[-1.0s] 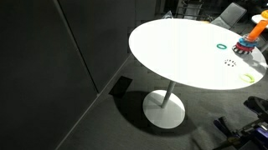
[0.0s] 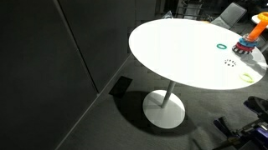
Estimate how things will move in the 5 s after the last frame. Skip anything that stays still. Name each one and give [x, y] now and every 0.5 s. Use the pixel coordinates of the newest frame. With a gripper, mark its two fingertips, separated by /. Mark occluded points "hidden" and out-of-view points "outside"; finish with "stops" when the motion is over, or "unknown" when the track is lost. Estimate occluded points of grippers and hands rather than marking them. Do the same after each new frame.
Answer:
orange ring: [265, 17] [264, 19] [264, 20] [254, 35] stops
black robot gripper: outside outside outside outside [266, 18]/[266, 21] [264, 19]/[266, 23] [263, 20]/[266, 24] [263, 20]/[266, 24] [261, 20]/[266, 24] stops

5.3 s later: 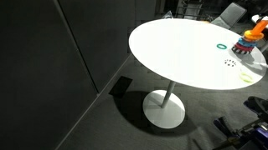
orange ring: [253, 35] [253, 34] [252, 32] [243, 29] [234, 31] [225, 35] [221, 38] stops
ring stacking toy with orange post: [249, 40] [248, 38] [247, 36] [238, 33] [229, 36] [220, 40] [217, 43] stops
black robot gripper: [259, 21]/[266, 24] [259, 19]/[266, 22] [258, 18]/[266, 20] [250, 14]/[258, 16] [239, 16]/[247, 19] [229, 20]/[237, 23] [223, 23]/[233, 25] [224, 18]/[235, 20] [227, 9]/[239, 12] [234, 11]/[246, 15] outside

